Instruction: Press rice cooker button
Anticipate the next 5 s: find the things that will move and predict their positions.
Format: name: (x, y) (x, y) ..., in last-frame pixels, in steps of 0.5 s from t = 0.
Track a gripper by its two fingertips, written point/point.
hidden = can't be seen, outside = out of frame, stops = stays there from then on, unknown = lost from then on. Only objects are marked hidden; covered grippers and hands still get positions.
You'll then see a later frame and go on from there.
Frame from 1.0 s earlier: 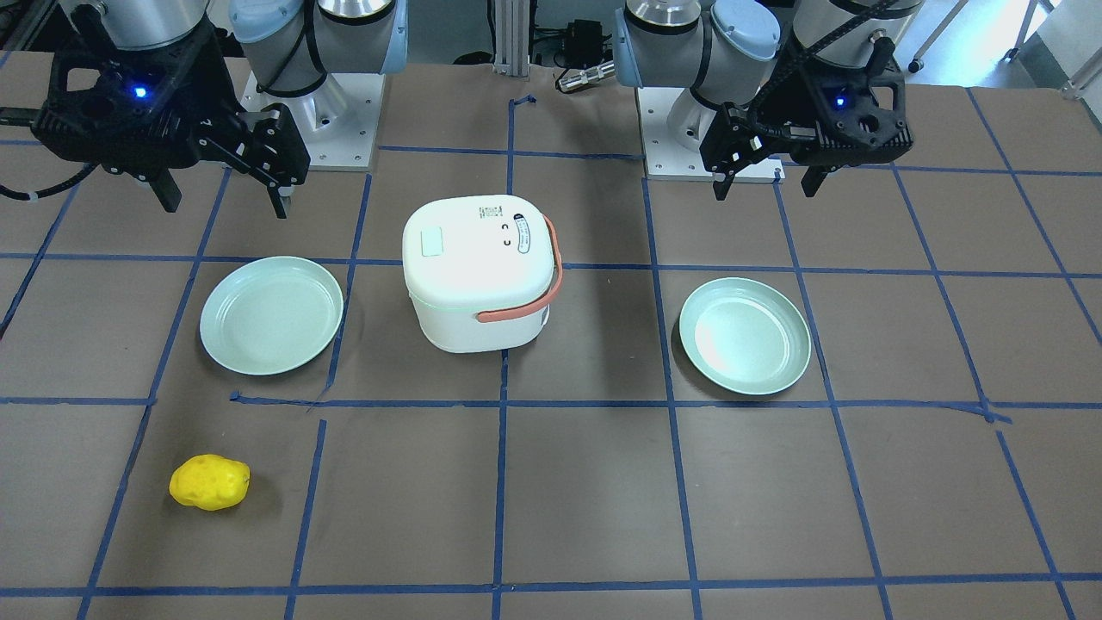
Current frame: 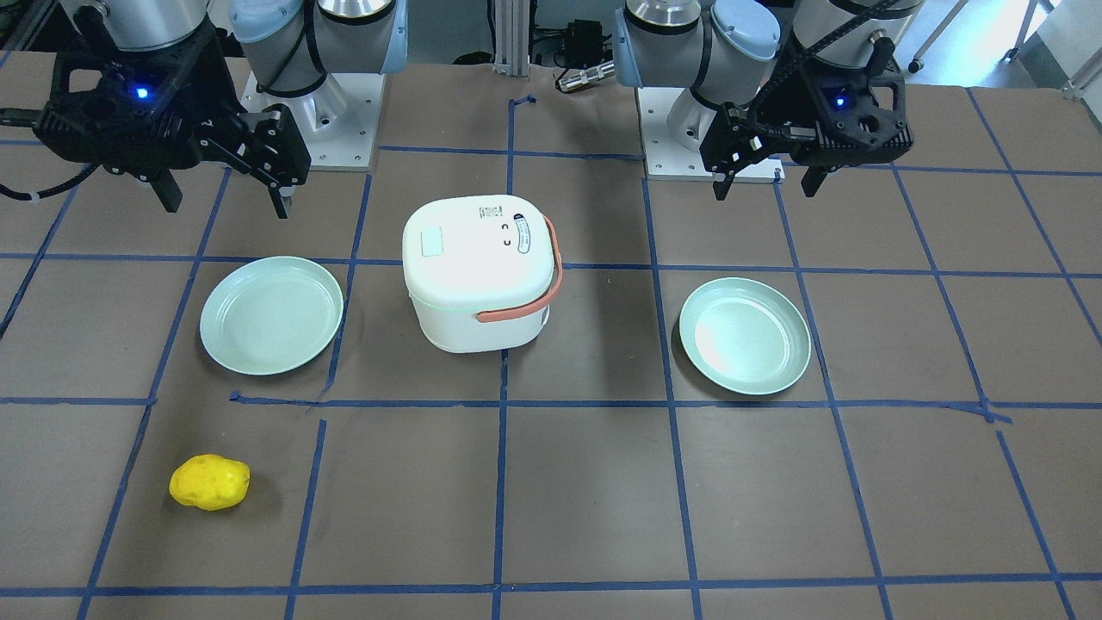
white rice cooker lid: (479, 239) (479, 239) (479, 239) (479, 239) (479, 239) (479, 239) (481, 236) (485, 228) (497, 218) (516, 207) (535, 196)
robot's right gripper: (281, 213)/(180, 205) (282, 211)/(182, 204) (283, 211)/(182, 203) (306, 212)/(221, 207) (382, 211)/(377, 210) (424, 236)/(424, 236) (431, 246)/(431, 246) (443, 232)/(403, 232) (379, 208)/(292, 204) (269, 217)/(170, 210) (249, 224)/(146, 216)

